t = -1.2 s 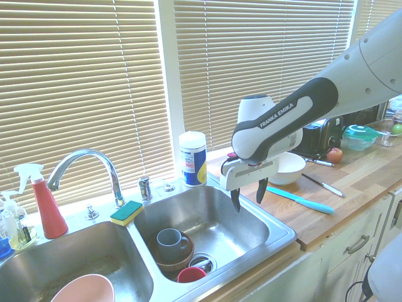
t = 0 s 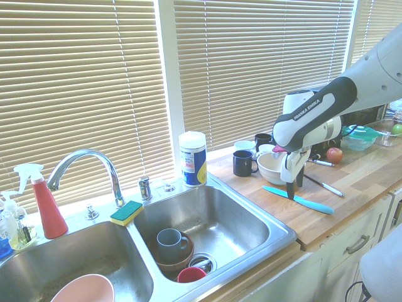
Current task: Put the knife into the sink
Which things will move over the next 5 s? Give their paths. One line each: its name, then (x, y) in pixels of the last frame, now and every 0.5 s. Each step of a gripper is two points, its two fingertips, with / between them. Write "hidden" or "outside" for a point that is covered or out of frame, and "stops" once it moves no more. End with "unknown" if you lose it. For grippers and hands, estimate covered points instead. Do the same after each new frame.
blue plastic knife: (299, 199) (299, 199) (299, 199) (298, 199) (297, 199) (291, 195) (276, 185) (261, 174) (244, 193) (225, 226) (217, 246)
robot gripper: (291, 199)/(300, 187) (296, 208)/(305, 195) (297, 208)/(306, 197) (298, 207)/(306, 199) (298, 205)/(304, 200) (293, 200)/(298, 197) (277, 190)/(282, 186) (260, 180)/(266, 175) (242, 198)/(249, 194) (222, 231)/(229, 228) (213, 251)/(221, 248)

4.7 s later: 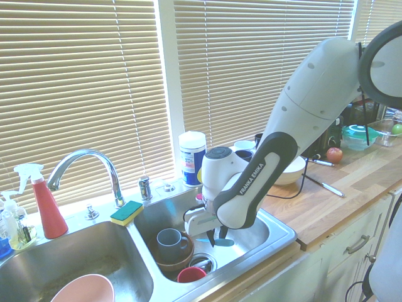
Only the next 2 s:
blue plastic knife: (216, 242) (217, 250) (219, 258) stops
robot gripper: (213, 247)/(220, 244) (213, 254)/(221, 252) (214, 262)/(221, 259) (216, 269)/(224, 265) (217, 269)/(226, 265)

